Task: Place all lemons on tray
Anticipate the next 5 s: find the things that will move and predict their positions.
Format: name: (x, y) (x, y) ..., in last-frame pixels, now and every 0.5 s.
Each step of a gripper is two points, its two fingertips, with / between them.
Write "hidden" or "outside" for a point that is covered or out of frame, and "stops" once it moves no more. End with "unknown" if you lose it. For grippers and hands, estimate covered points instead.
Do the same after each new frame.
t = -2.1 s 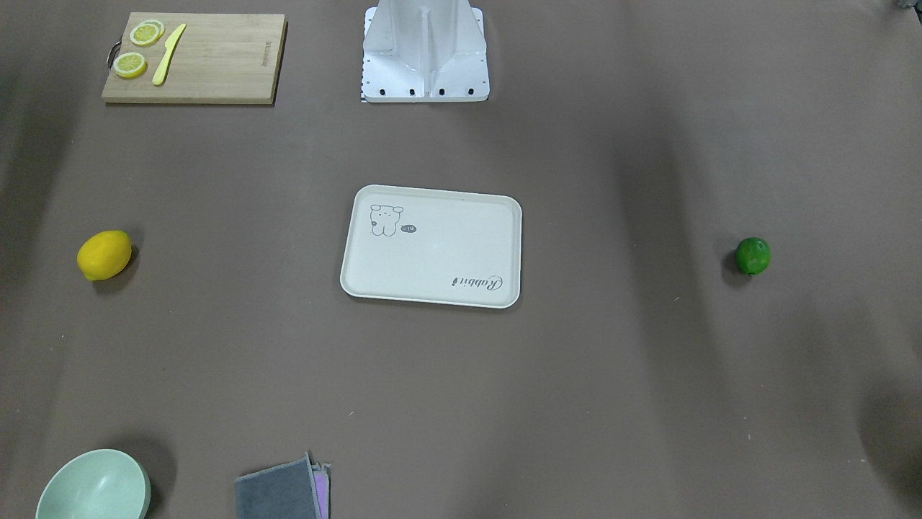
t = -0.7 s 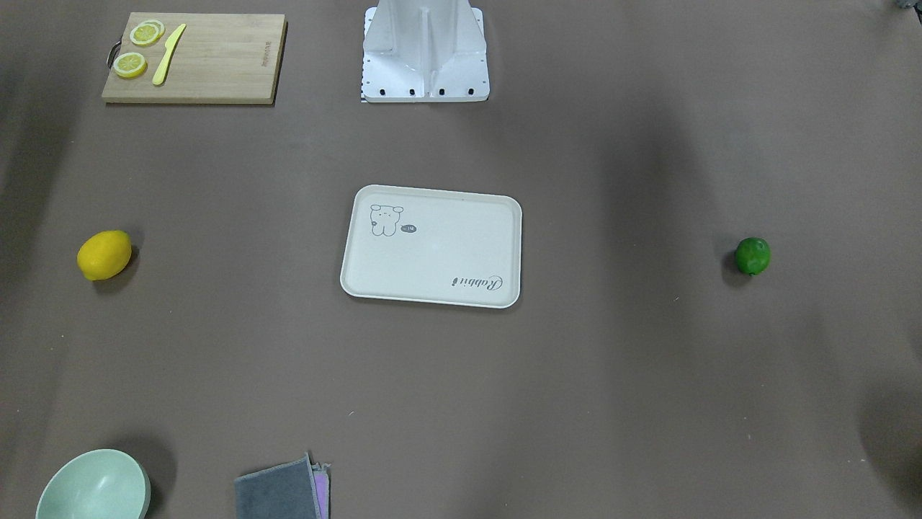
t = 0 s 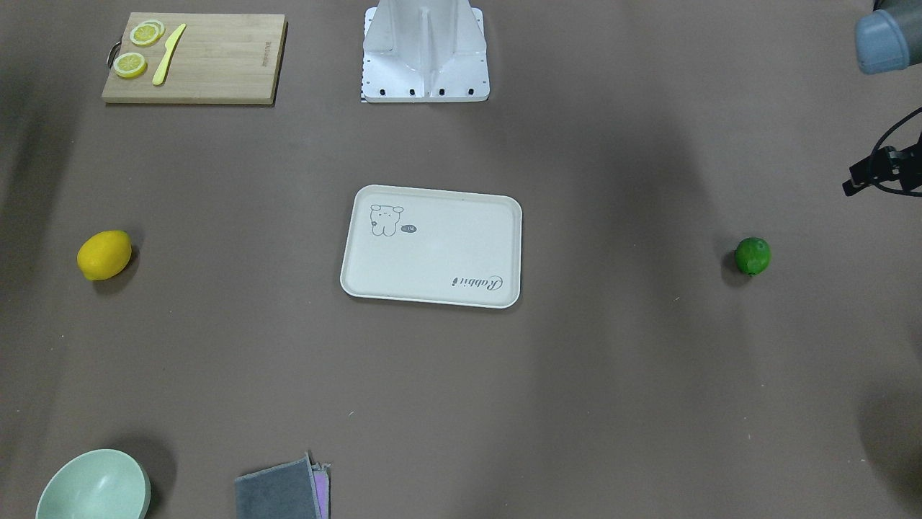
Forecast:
yellow lemon: (104, 255) (104, 255) (104, 255) (104, 255) (104, 255) (104, 255) (104, 255) (134, 259) (175, 265) (217, 270) (280, 265)
green lime: (752, 255) (752, 255) (752, 255) (752, 255) (761, 253) (777, 248) (793, 244) (735, 244) (647, 247) (559, 249) (532, 251)
robot's left gripper: (899, 189)/(846, 192) (834, 205)/(783, 208) (801, 234)/(753, 238) (789, 244)/(744, 248) (777, 250)/(738, 253) (765, 250)/(740, 253) (789, 239)/(762, 240) (844, 225)/(810, 226) (751, 221)/(717, 224) (578, 237)/(546, 241) (520, 245)/(489, 250)
robot's right gripper: outside outside (19, 240)/outside (85, 256)/(33, 245) (115, 254)/(63, 245) (123, 255)/(72, 246) (127, 256)/(77, 247) (125, 260)/(86, 254) (124, 259)/(88, 255) (226, 269)/(189, 269) (334, 270)/(298, 272)

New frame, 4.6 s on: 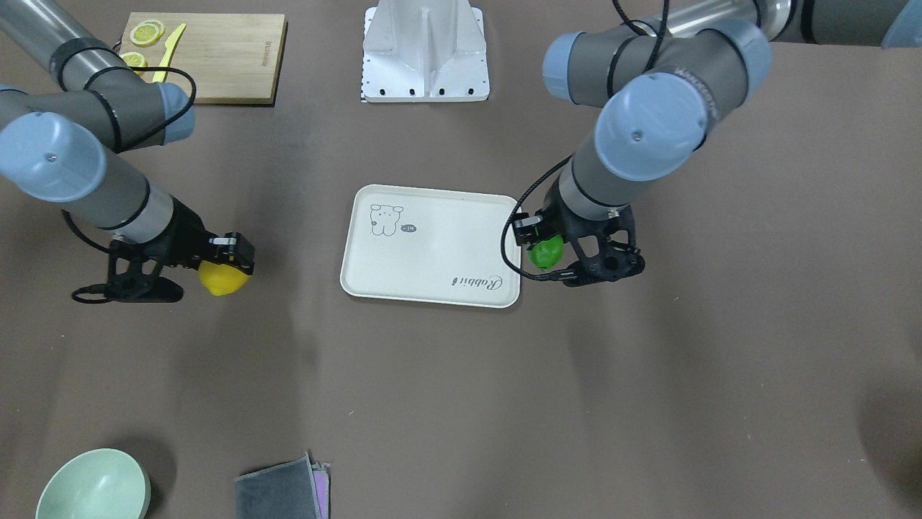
yellow lemon: (223, 271) (289, 264) (354, 257) (380, 259) stops
green lime: (546, 249) (530, 251) (513, 252) (501, 247) (494, 241) stops
robot's left gripper: (563, 238)/(532, 242) (518, 246)/(488, 251) (528, 249)/(499, 253) (509, 234)/(482, 238) (508, 232)/(481, 236) (530, 232)/(481, 240) (633, 240)/(577, 244) (737, 233)/(678, 236) (840, 233)/(778, 235) (902, 223)/(842, 225) outside/(876, 204)
robot's right gripper: (246, 270)/(208, 270) (344, 269)/(307, 271) (389, 258)/(352, 260) (396, 250)/(360, 252) (401, 249)/(351, 252) (324, 286)/(270, 283) (113, 321)/(56, 314) outside outside outside outside

